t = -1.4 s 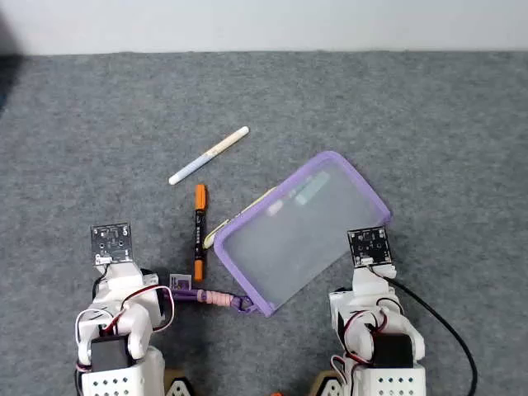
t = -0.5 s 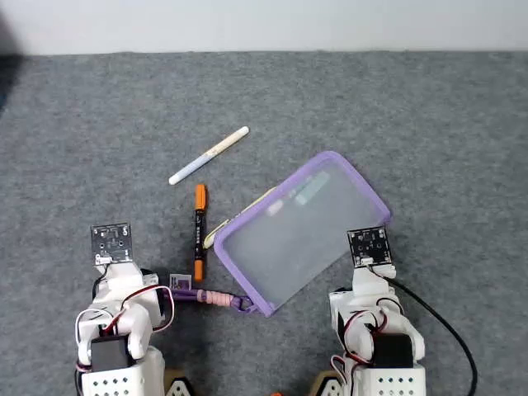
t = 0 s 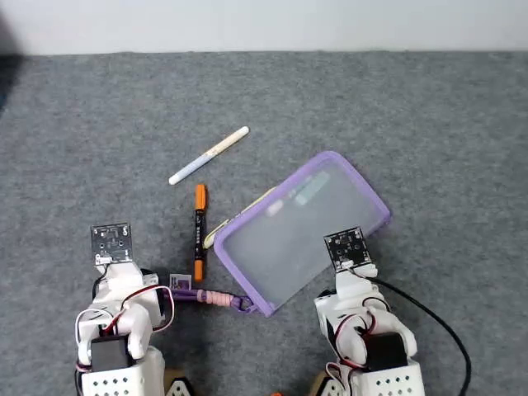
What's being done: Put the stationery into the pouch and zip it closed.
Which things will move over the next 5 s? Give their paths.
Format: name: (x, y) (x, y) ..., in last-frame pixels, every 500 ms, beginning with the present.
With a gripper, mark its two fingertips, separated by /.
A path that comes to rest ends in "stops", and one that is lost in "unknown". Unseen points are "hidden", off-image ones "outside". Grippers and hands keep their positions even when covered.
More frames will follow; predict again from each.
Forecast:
purple mesh zipper pouch: (301, 232) (301, 232) (301, 232) (301, 232) (301, 232) (301, 232) (298, 229) (285, 220) (270, 212) (267, 216) (267, 216)
orange and black marker: (200, 233) (200, 233) (200, 233) (200, 233) (200, 233) (200, 233) (200, 233) (197, 231) (193, 230) (189, 232) (189, 232)
right gripper: (329, 294)/(339, 291) (336, 293)/(346, 291) (342, 292)/(352, 291) (346, 278)/(358, 278) (340, 262)/(362, 263) (339, 260)/(365, 259) (340, 241)/(366, 239) (340, 215)/(365, 213) (338, 200)/(360, 196) (325, 220)/(346, 208) (305, 257)/(318, 236)

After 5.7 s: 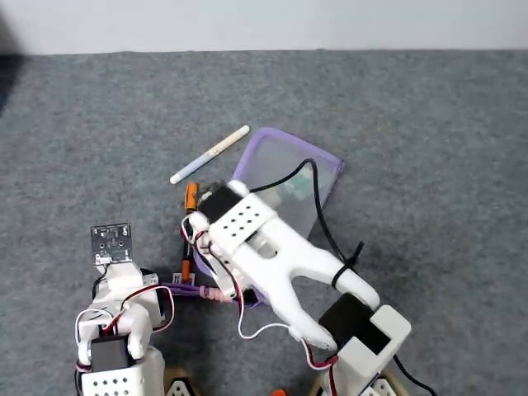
purple mesh zipper pouch: (267, 216) (310, 193) (353, 169) (370, 160) (370, 160) (371, 161) (365, 162) (360, 178) (338, 192) (310, 193) (271, 189)
left gripper: (132, 274)/(142, 273) (132, 274)/(142, 273) (132, 274)/(142, 273) (132, 274)/(142, 273) (132, 274)/(142, 273) (132, 274)/(142, 273) (132, 274)/(142, 273) (132, 274)/(142, 273) (132, 274)/(142, 273) (137, 238)/(158, 237) (171, 216)/(213, 224)
right gripper: (256, 298)/(265, 285) (287, 268)/(299, 255) (319, 238)/(333, 226) (303, 226)/(326, 208) (288, 235)/(312, 217) (301, 254)/(317, 237) (314, 222)/(326, 212) (319, 188)/(333, 179) (304, 172)/(320, 162) (280, 164)/(297, 155) (255, 163)/(272, 154)

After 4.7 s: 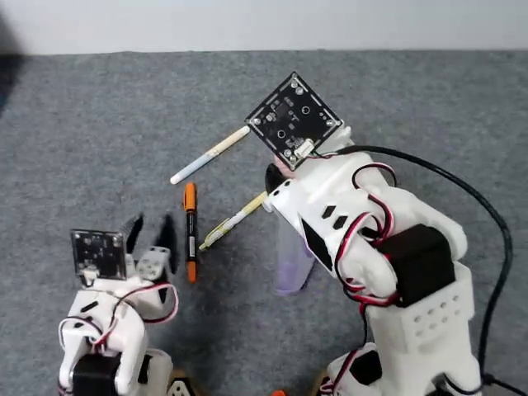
purple mesh zipper pouch: (301, 191) (252, 188) (242, 189) (233, 191) (233, 199) (246, 220) (252, 237) (240, 241) (240, 242) (242, 246) (246, 253)
left gripper: (141, 214)/(169, 213) (191, 217)/(242, 232) (193, 216)/(237, 229) (195, 215)/(232, 225) (187, 217)/(224, 226) (162, 222)/(213, 234) (147, 230)/(207, 243) (172, 246)/(224, 267) (193, 255)/(238, 285) (193, 252)/(235, 279) (184, 249)/(219, 264)
right gripper: (271, 164)/(289, 155) (244, 163)/(261, 153) (243, 174)/(258, 165) (241, 186)/(255, 176) (245, 207)/(258, 196) (258, 243)/(270, 231) (265, 273)/(275, 260) (254, 277)/(263, 265) (252, 278)/(261, 266) (253, 280)/(262, 267) (257, 284)/(266, 271)

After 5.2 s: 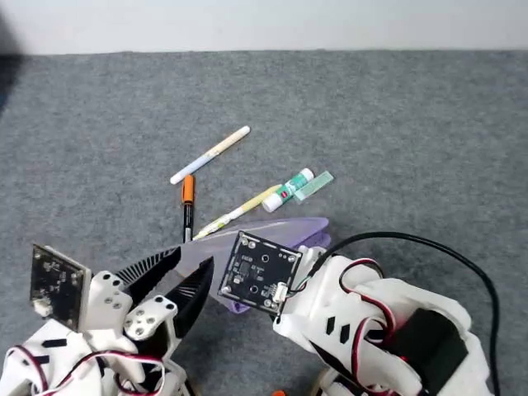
purple mesh zipper pouch: (248, 257) (245, 257) (243, 257) (244, 258) (250, 262) (243, 255) stops
left gripper: (180, 247)/(212, 257) (190, 254)/(226, 269) (200, 260)/(241, 282) (205, 266)/(241, 286) (199, 267)/(207, 271) (175, 255)/(182, 257) (170, 253)/(177, 256) stops
right gripper: (258, 286)/(268, 273) (258, 285)/(268, 272) (258, 284)/(268, 271) (262, 282)/(272, 268) (287, 271)/(297, 259) (325, 252)/(334, 240) (328, 254)/(338, 242) (314, 263)/(324, 250) (288, 275)/(298, 262) (332, 263)/(342, 251) (384, 249)/(395, 239)

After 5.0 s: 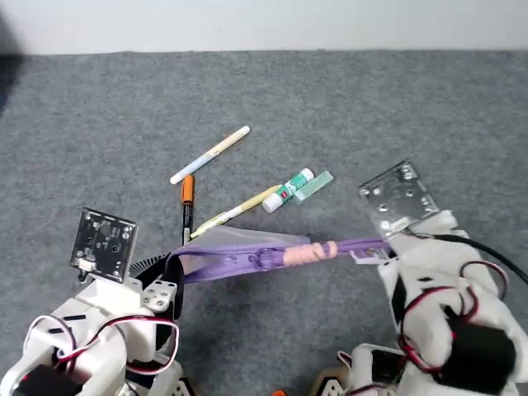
purple mesh zipper pouch: (240, 253) (241, 256) (245, 260) (249, 266) (214, 237) (146, 185) (137, 200) (142, 232) stops
left gripper: (170, 253)/(177, 256) (170, 253)/(177, 256) (171, 254)/(183, 258) (171, 256)/(195, 265) (142, 241)/(152, 244) (69, 206)/(81, 210) (65, 220)/(76, 222) (79, 247)/(88, 245) (79, 247)/(88, 245) (81, 254)/(90, 252) (81, 254)/(90, 252)
right gripper: (384, 249)/(395, 239) (434, 263)/(445, 255) (454, 268)/(465, 261) (434, 260)/(445, 252) (395, 229)/(407, 220) (335, 169)/(349, 160) (305, 180)/(319, 170) (284, 209)/(297, 198) (269, 231)/(295, 206) (276, 181)/(311, 173) (285, 179)/(318, 180)

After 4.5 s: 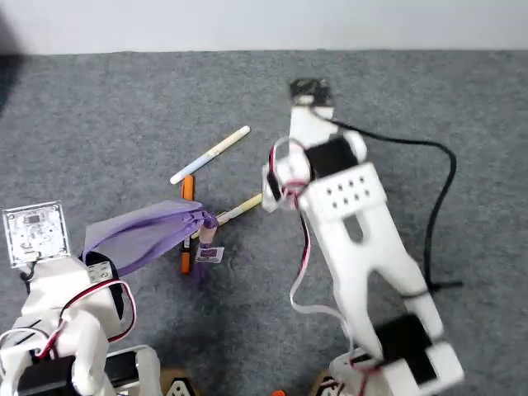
purple mesh zipper pouch: (142, 234) (142, 234) (142, 234) (142, 234) (142, 234) (137, 218) (134, 199) (133, 188) stops
green and white glue stick: (288, 191) (288, 191) (288, 191) (298, 197) (303, 180) (287, 188) (211, 170) (132, 126) (113, 112) (118, 121) (111, 140)
pale green eraser: hidden hidden (314, 186) (314, 194) (317, 176) hidden (191, 136) (154, 109) (134, 96) (139, 105) (129, 127)
left gripper: (81, 254)/(90, 252) (81, 254)/(90, 252) (81, 254)/(90, 252) (81, 254)/(90, 252) (81, 254)/(90, 252) (79, 237)/(88, 233) (75, 205)/(84, 201) (70, 183)/(80, 179) (68, 178)/(78, 175) stops
right gripper: (276, 181)/(311, 173) (285, 179)/(318, 180) (295, 176)/(326, 186) (295, 185)/(323, 194) (295, 164)/(327, 171) (275, 162)/(316, 161) (191, 143)/(243, 126) (108, 101)/(162, 78) (89, 89)/(142, 66) (97, 101)/(151, 77) (89, 124)/(136, 101)

